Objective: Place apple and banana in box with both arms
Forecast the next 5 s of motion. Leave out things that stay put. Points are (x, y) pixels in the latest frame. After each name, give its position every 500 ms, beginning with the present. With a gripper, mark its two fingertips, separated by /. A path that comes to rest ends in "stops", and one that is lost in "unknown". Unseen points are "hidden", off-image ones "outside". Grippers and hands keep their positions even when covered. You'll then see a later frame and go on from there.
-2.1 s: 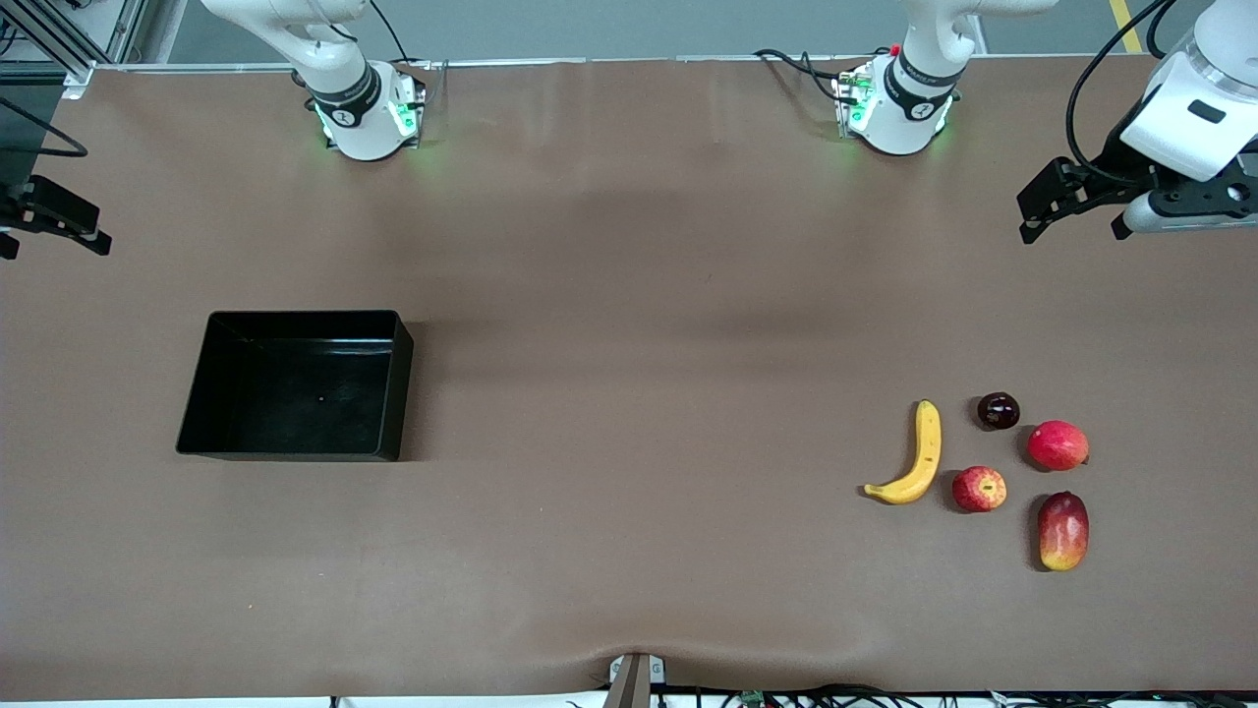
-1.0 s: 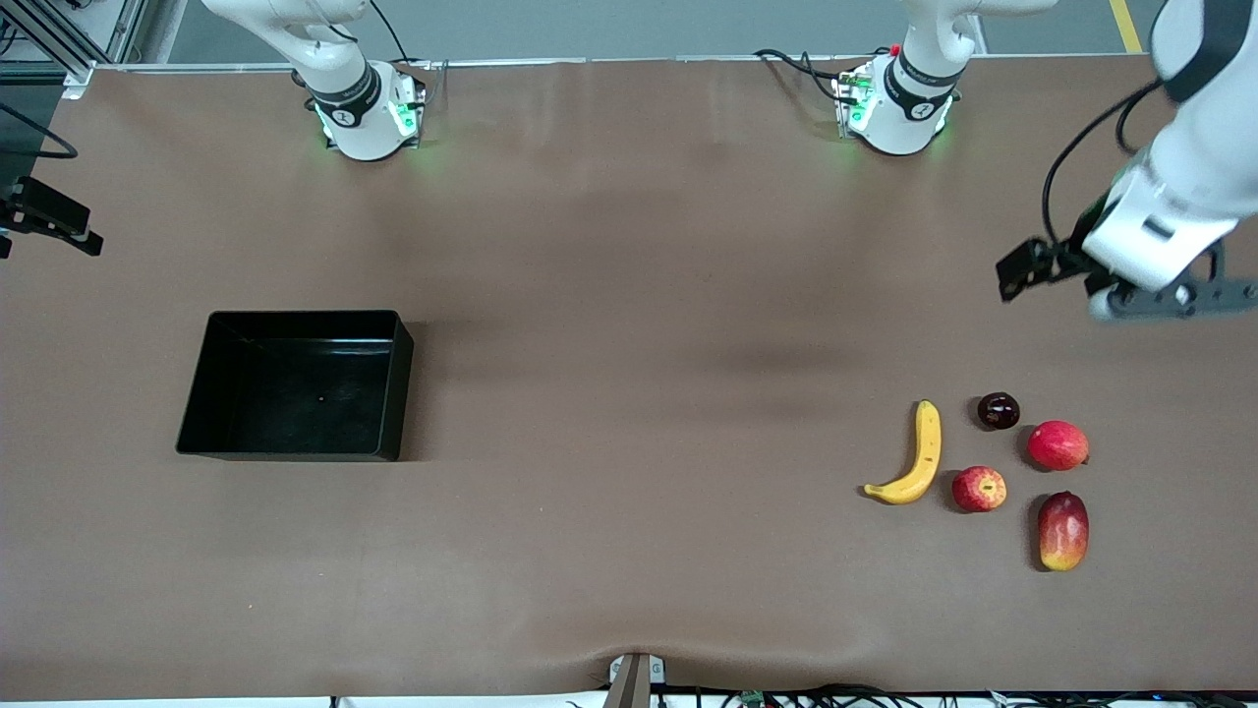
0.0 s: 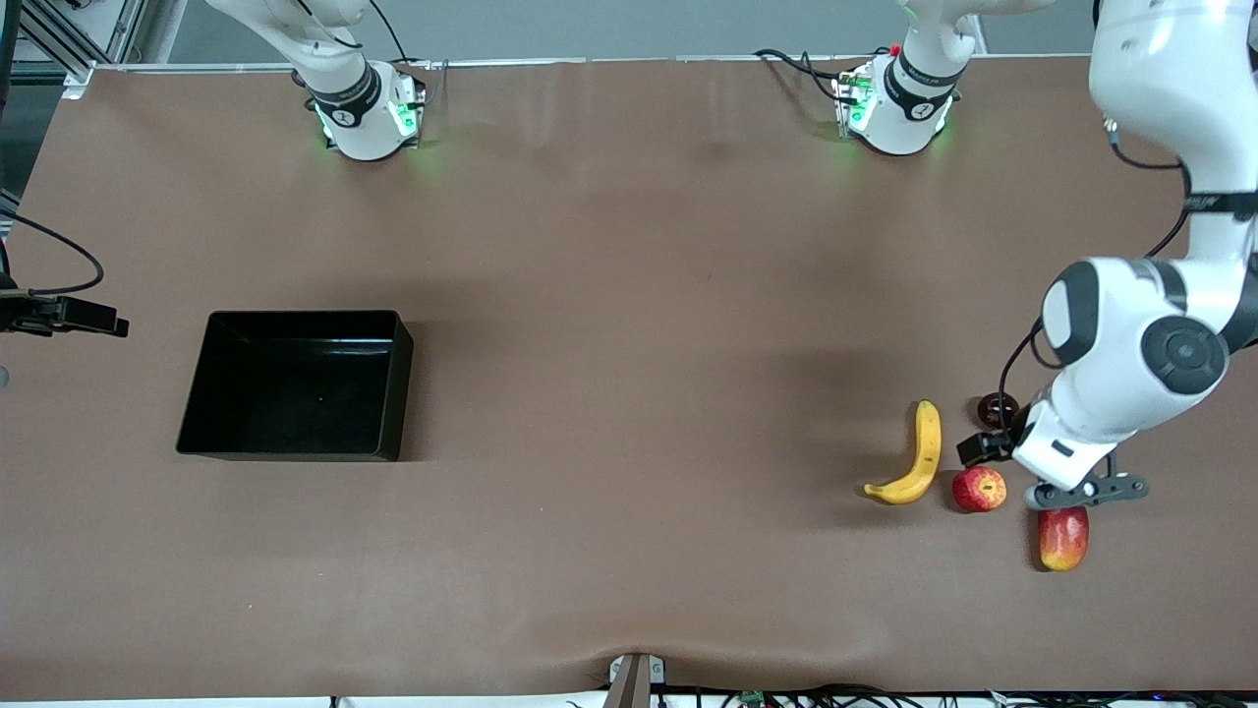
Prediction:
black box: (297, 385) (297, 385) (298, 385) (299, 384) (300, 384) (343, 385) (402, 387) (543, 379) (639, 355) (668, 357) (680, 362)
red-yellow apple: (979, 490) (979, 490) (979, 488) (979, 485) (979, 483) (983, 471) (988, 456) (982, 439) (978, 427) (917, 400) (867, 380)
robot's left gripper: (969, 464)/(1030, 458) (962, 499)/(1018, 491) (954, 504)/(1007, 497) (962, 504)/(999, 499) (961, 498)/(997, 493) (979, 489)/(1019, 485) (976, 472)/(1019, 470) (968, 453)/(1012, 451) (962, 443)/(1006, 442) (925, 423)/(969, 420) (821, 388)/(862, 381)
robot's right gripper: (52, 327)/(122, 328) (82, 351)/(144, 355) (146, 382)/(199, 381) (196, 373)/(228, 372) (215, 370)/(218, 370) (213, 366)/(216, 366) (300, 373)/(302, 373) (456, 363)/(459, 363) (546, 348)/(548, 347) (587, 344)/(589, 344) (576, 350)/(610, 350)

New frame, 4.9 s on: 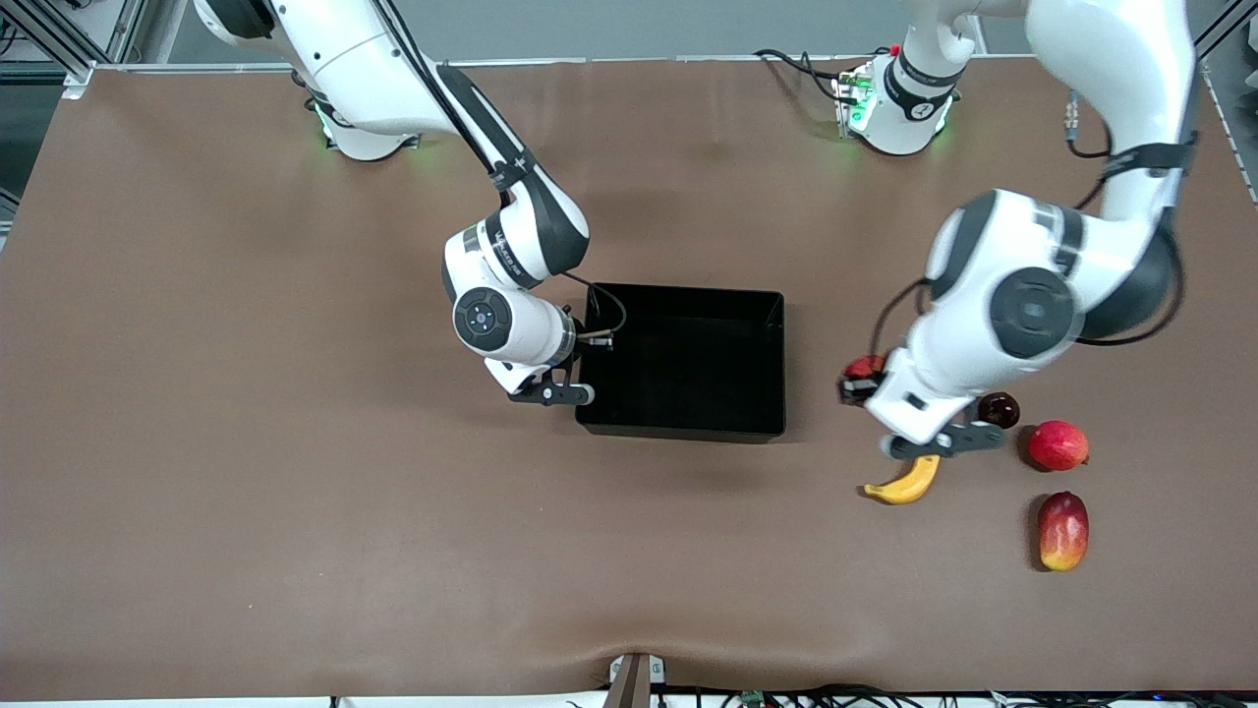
red-yellow apple: (867, 380) hidden hidden hidden hidden hidden hidden (721, 338) stops
robot's left gripper: (852, 399)/(894, 394) (747, 368)/(787, 359) (704, 365)/(739, 354) (705, 364)/(738, 354) (706, 357)/(738, 347) (700, 359)/(742, 344) (712, 371)/(767, 352) (817, 415)/(879, 407) (885, 443)/(945, 454) (892, 457)/(943, 474) (904, 464)/(923, 471)
robot's right gripper: (579, 348)/(602, 349) (534, 350)/(590, 350) (380, 379)/(441, 382) (224, 334)/(285, 343) (131, 311)/(198, 323) (38, 289)/(109, 300) (65, 272)/(142, 270) (30, 271)/(113, 263) (31, 256)/(111, 249) stops

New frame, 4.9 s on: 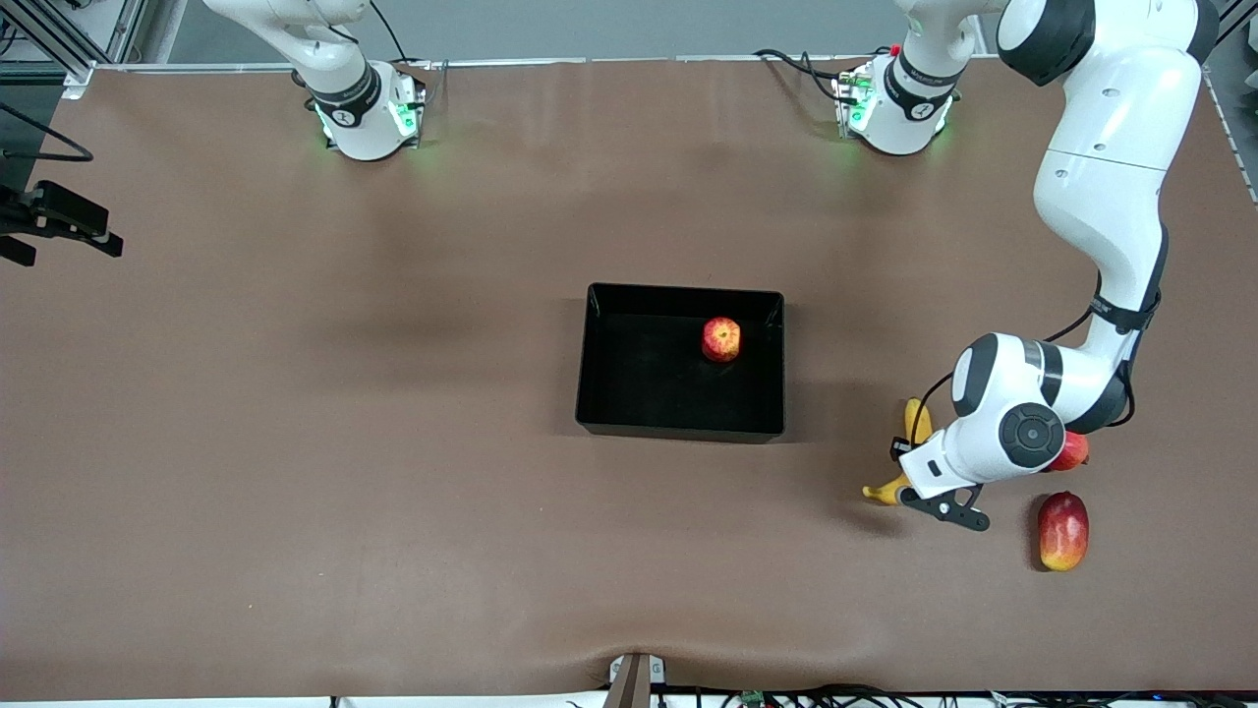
yellow banana: (912, 458) (900, 458) (830, 433) (711, 386) (657, 368) (649, 374) stops
robot's left gripper: (903, 463)/(925, 471) (895, 465)/(915, 473) (819, 437)/(840, 446) (703, 390)/(724, 396) (650, 369)/(669, 373) (645, 379)/(663, 383) (644, 383)/(664, 386) (664, 421)/(721, 426) (797, 425)/(868, 420) (926, 380)/(1008, 370) (1027, 305)/(1118, 302)

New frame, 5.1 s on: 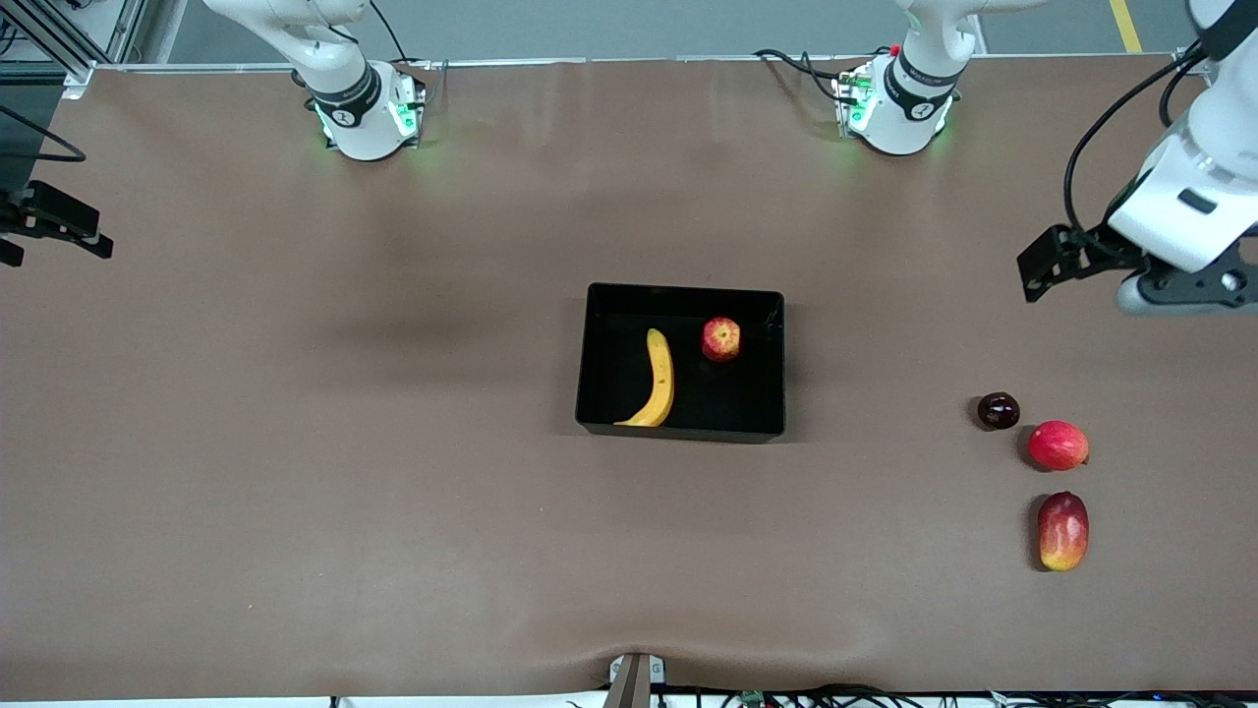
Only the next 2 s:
robot's left gripper: (1030, 295)/(1121, 292) (1043, 233)/(1131, 231) (1045, 228)/(1132, 226) (1039, 240)/(1125, 238) (1038, 248)/(1124, 247)

